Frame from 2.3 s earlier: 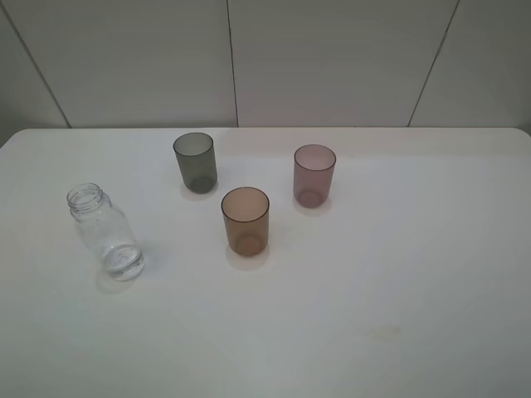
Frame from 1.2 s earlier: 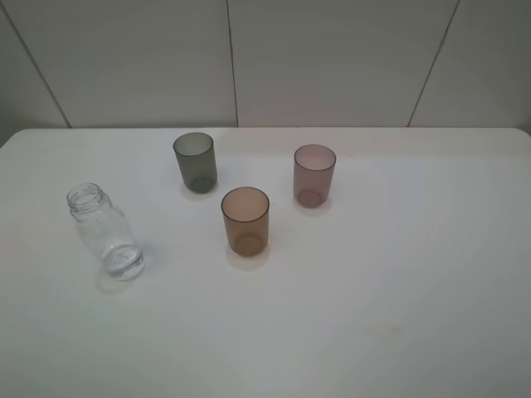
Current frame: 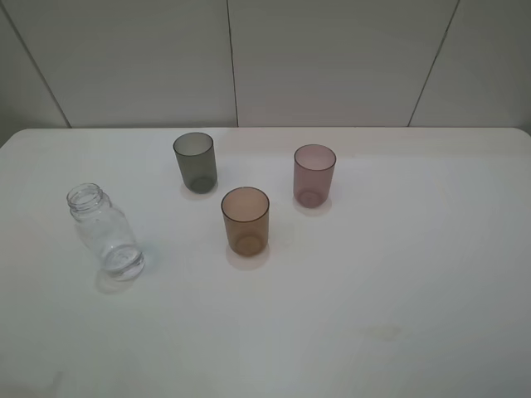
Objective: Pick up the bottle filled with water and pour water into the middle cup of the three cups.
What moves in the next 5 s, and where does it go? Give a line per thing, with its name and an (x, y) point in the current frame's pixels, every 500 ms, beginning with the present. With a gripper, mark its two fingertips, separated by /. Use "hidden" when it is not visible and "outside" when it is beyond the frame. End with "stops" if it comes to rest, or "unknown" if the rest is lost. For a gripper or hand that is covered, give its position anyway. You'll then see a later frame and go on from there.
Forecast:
clear plastic bottle: (106, 234) (106, 234) (106, 234) (106, 234) (106, 234) (106, 234) (108, 232) (109, 231) (119, 226) (124, 224) (121, 218)
black robot gripper: outside outside (82, 241)/(31, 212) (92, 242)/(42, 213) (109, 243)/(60, 214) (125, 244)/(77, 216) (134, 243)/(88, 216) (144, 242)/(100, 216) (149, 235)/(110, 217) (152, 232)/(115, 218) (151, 224)/(113, 213)

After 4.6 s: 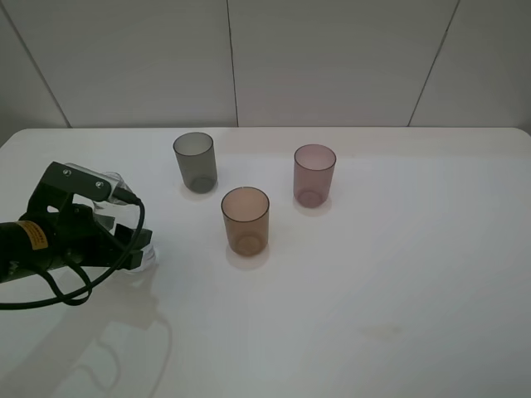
clear plastic bottle: (124, 225) (119, 205) (120, 177) (131, 179) (141, 180) (151, 179) (154, 180) (160, 180) (166, 178) (171, 177) (180, 179)
black robot gripper: (152, 231)/(115, 218) (150, 212)/(112, 201) (149, 189)/(113, 172) (153, 196)/(124, 168) (156, 203)/(135, 163) (165, 203)/(152, 159) (171, 206)/(163, 158) (176, 206)/(170, 157) (180, 204)/(176, 155) (184, 203)/(181, 154) (186, 204)/(190, 155)

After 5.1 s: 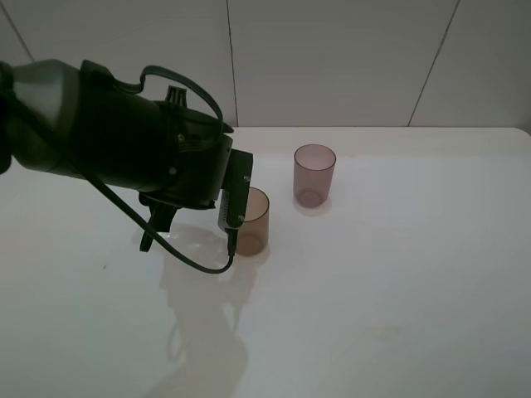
clear plastic bottle: (183, 179) (189, 178) (196, 178) (196, 175) (197, 173) (198, 170) (198, 168) (199, 166) stops
black robot gripper: (186, 204)/(192, 155) (190, 203)/(200, 155) (193, 201)/(207, 155) (190, 198)/(209, 154) (187, 194)/(211, 154) (185, 191)/(213, 153) (183, 187)/(215, 152) (182, 183)/(217, 152) stops

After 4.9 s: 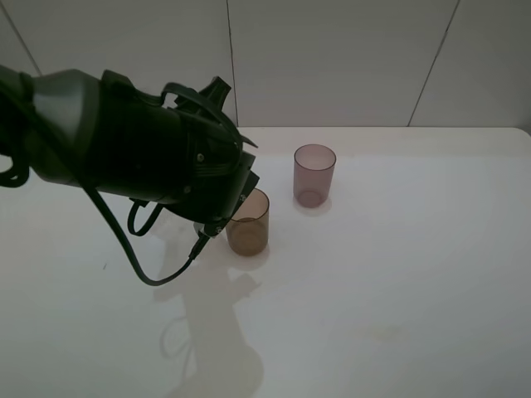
clear plastic bottle: (201, 163) (188, 163) (154, 137) (116, 150) (112, 155) (134, 169) (138, 175) (135, 172) (131, 176) (127, 181) (126, 182)
black robot gripper: (182, 178)/(220, 152) (188, 188)/(198, 140) (184, 155)/(149, 126) (148, 160)/(106, 144) (142, 160)/(100, 150) (158, 177)/(120, 165) (160, 183)/(124, 171) (159, 181)/(120, 168) (157, 177)/(112, 162) (156, 172)/(104, 156) (145, 148)/(92, 132)

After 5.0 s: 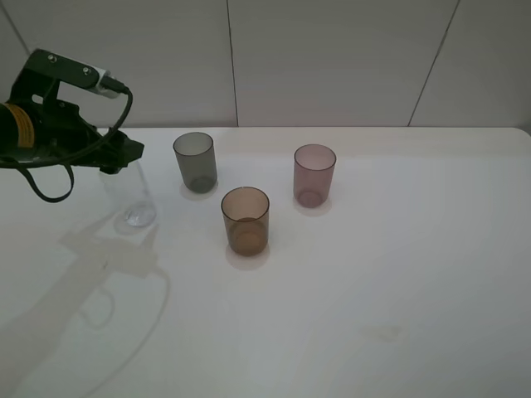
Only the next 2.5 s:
black robot gripper: (144, 146)/(91, 129) (58, 103)/(4, 91) outside outside outside outside

